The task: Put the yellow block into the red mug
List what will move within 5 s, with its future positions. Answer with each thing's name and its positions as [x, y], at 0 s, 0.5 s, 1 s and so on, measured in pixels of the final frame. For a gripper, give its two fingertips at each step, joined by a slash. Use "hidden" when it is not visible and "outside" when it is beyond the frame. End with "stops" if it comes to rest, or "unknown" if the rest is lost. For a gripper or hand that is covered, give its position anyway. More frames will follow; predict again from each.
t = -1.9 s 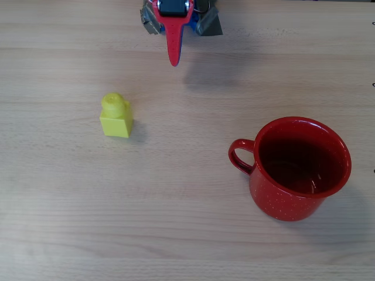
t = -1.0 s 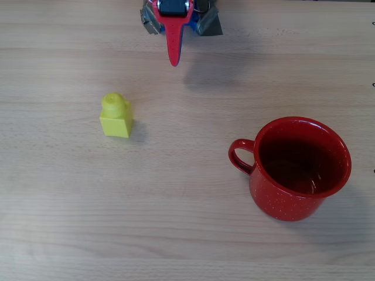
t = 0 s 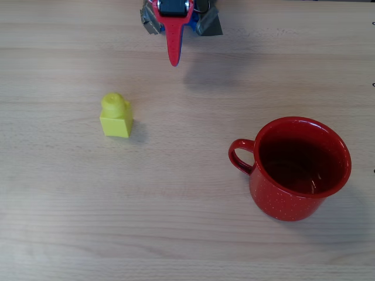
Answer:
yellow block: [116, 115] [116, 115] [116, 115] [116, 115] [116, 115] [116, 115] [116, 115] [117, 115] [119, 105] [129, 84] [197, 65]
red and blue gripper: [175, 65]/[175, 64] [165, 61]/[167, 61] [149, 58]/[152, 59] [126, 68]/[134, 62] [111, 93]/[128, 72] [95, 117]/[122, 81] [96, 134]/[122, 94] [104, 137]/[123, 104] [112, 121]/[122, 100] [123, 102]/[132, 84] [196, 85]/[195, 70]

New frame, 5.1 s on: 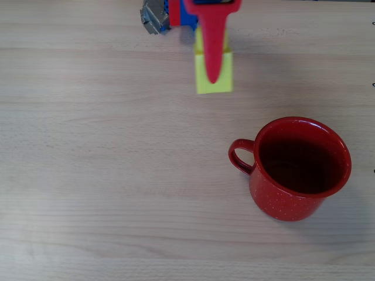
yellow block: [213, 62] [274, 67] [289, 94] [304, 121] [301, 129] [292, 173] [300, 178] stops
red and blue gripper: [213, 82]/[210, 67] [277, 87]/[265, 71] [294, 114]/[280, 93] [311, 141]/[294, 115] [306, 149]/[291, 122] [319, 174]/[290, 136] [305, 160]/[284, 134] [240, 102]/[234, 95] outside outside [180, 35]/[180, 37]

